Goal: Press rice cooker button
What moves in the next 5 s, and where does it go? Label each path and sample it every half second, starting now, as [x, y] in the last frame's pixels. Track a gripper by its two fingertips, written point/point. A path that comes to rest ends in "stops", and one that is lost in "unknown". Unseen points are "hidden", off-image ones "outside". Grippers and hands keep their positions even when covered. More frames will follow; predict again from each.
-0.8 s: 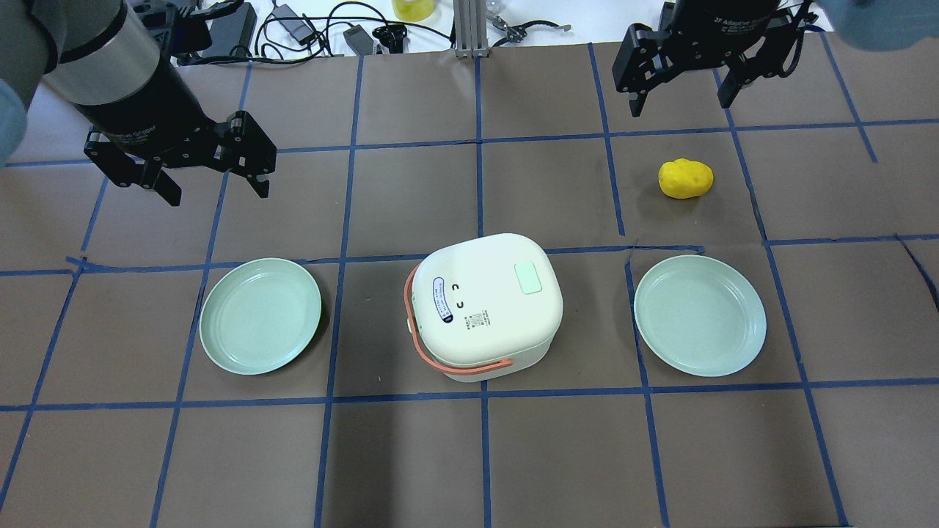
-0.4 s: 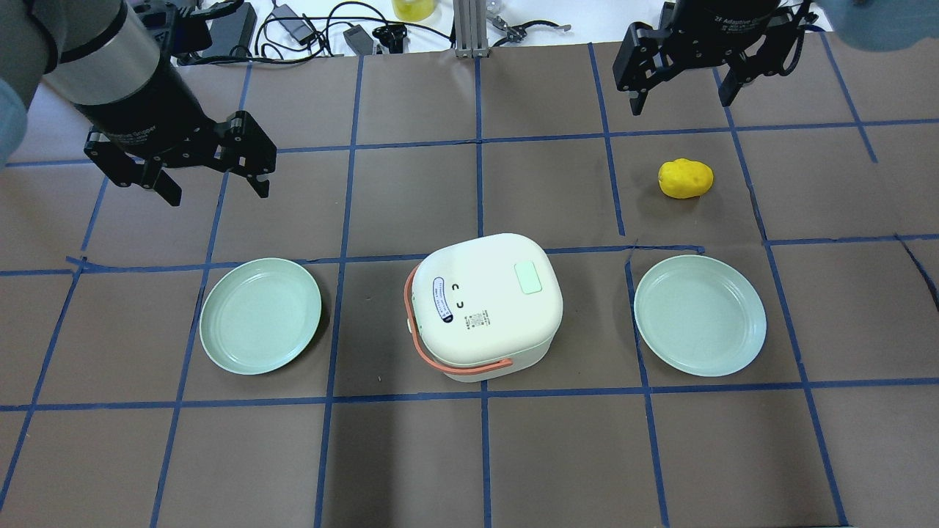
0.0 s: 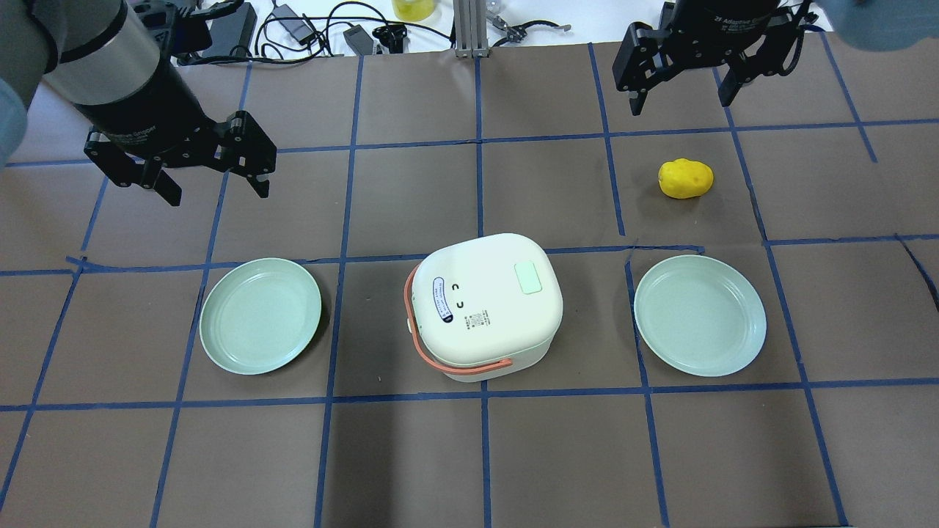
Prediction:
white rice cooker lid: [487, 301] [487, 301] [487, 301] [487, 301] [487, 301] [487, 301] [487, 301] [487, 301] [488, 299] [452, 287] [427, 284]
robot's right gripper: [638, 107]/[719, 99] [636, 109]/[718, 102] [635, 111]/[717, 104] [607, 133]/[683, 131] [568, 213]/[592, 211] [544, 269]/[544, 269] [536, 274]/[536, 274] [534, 278]/[534, 278] [522, 261]/[546, 258] [541, 185]/[611, 180] [614, 110]/[693, 104]

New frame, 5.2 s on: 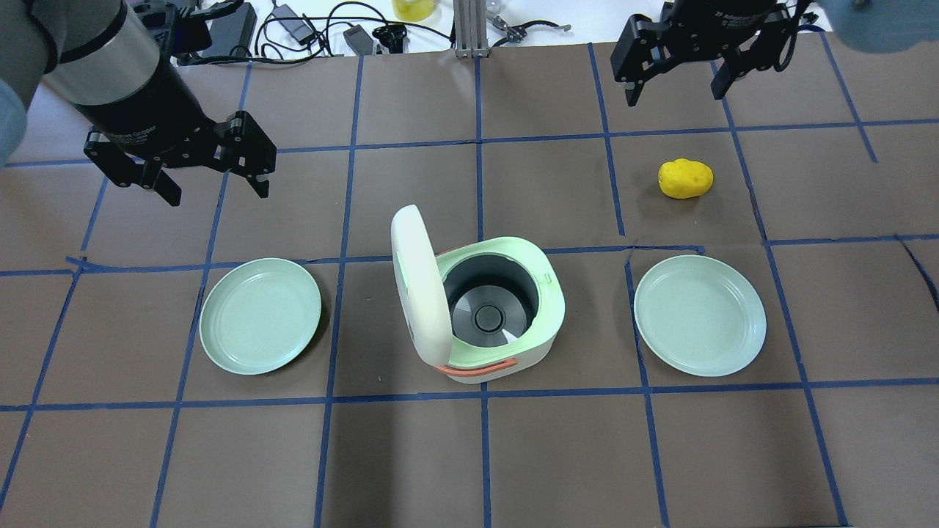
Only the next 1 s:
robot's right gripper: [632, 98]/[712, 92] [653, 90]/[735, 82] [655, 94]/[736, 86]

